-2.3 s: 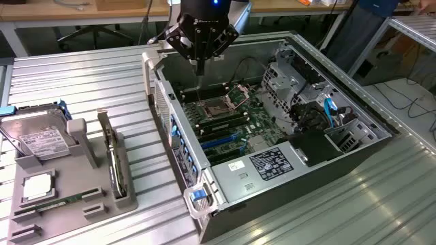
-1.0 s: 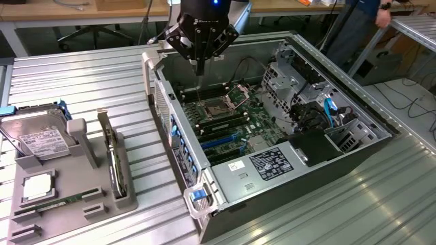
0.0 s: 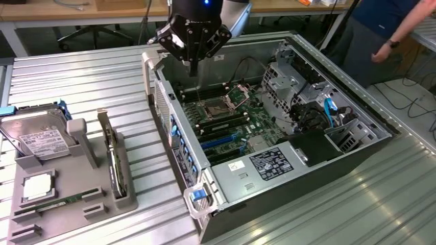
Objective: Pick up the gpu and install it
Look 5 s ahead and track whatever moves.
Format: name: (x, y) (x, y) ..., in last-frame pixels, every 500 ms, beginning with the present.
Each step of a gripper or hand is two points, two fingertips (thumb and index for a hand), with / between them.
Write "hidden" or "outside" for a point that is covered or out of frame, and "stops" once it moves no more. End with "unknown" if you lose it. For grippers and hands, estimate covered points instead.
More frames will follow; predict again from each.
robot gripper: (191, 76)/(196, 76) (187, 76)/(192, 76) (182, 78)/(187, 78) (175, 79)/(180, 79) (168, 80)/(172, 80) (160, 82)/(165, 82) (153, 83)/(158, 83) (145, 84)/(151, 84) (138, 86)/(143, 85) (132, 87)/(137, 86) (126, 88)/(132, 88)
human hand: (372, 55)/(373, 62) (387, 67)/(389, 74) (411, 97)/(414, 104) outside outside outside outside outside outside outside outside

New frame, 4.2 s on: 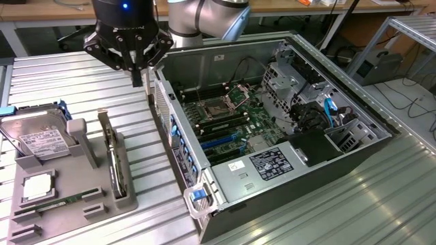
robot gripper: (135, 86)/(140, 86) (129, 88)/(135, 87) (124, 89)/(129, 88) (118, 90)/(124, 89) (113, 91)/(118, 91) (106, 93)/(112, 92) (100, 94)/(106, 93) (96, 95)/(102, 94) (95, 95)/(101, 95) stops

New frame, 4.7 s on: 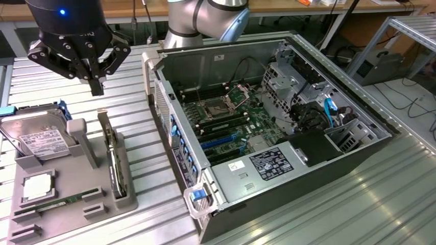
robot gripper: (95, 95)/(101, 95) (93, 99)/(99, 99) (91, 103)/(97, 103) (89, 107)/(96, 106) (88, 112)/(95, 112) (87, 120)/(95, 118) (87, 120)/(95, 118) (87, 120)/(95, 118) (86, 120)/(95, 118) (84, 121)/(98, 118) (81, 122)/(102, 118)

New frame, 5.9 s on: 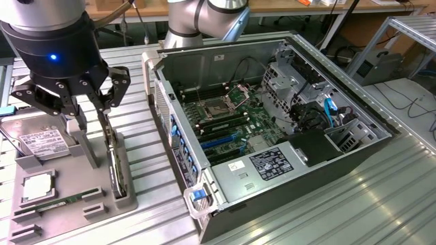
robot gripper: (83, 129)/(105, 125) (85, 133)/(107, 130) (88, 138)/(108, 135) (90, 142)/(110, 139) (92, 146)/(111, 142) (94, 149)/(112, 146) (95, 152)/(113, 149) (95, 153)/(113, 150) (96, 154)/(113, 151) stops

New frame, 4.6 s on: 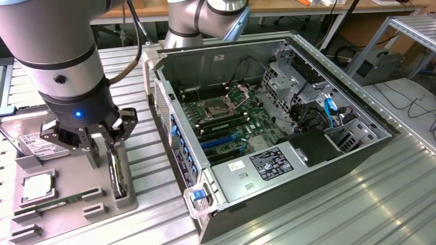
robot gripper: (96, 156)/(114, 152) (97, 157)/(115, 154) (99, 159)/(116, 155) (100, 160)/(117, 157) (101, 162)/(118, 159) (102, 165)/(119, 161) (103, 167)/(120, 163) (104, 169)/(121, 165) stops

